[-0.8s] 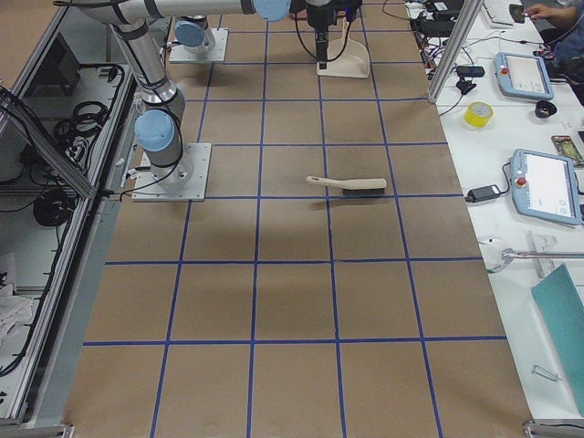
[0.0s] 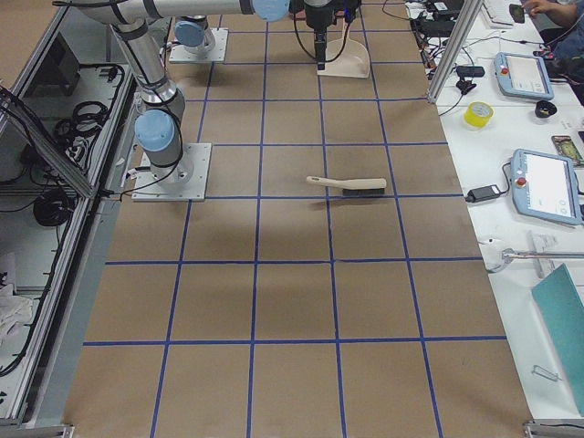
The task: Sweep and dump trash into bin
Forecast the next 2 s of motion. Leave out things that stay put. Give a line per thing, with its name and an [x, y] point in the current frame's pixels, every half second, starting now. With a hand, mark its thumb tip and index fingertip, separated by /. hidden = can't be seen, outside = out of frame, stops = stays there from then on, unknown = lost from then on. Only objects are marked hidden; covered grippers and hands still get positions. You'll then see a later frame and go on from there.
human hand: [531, 15]/[523, 8] [533, 19]/[526, 13] [535, 24]/[530, 18] [537, 28]/[533, 23] [539, 32]/[535, 27]

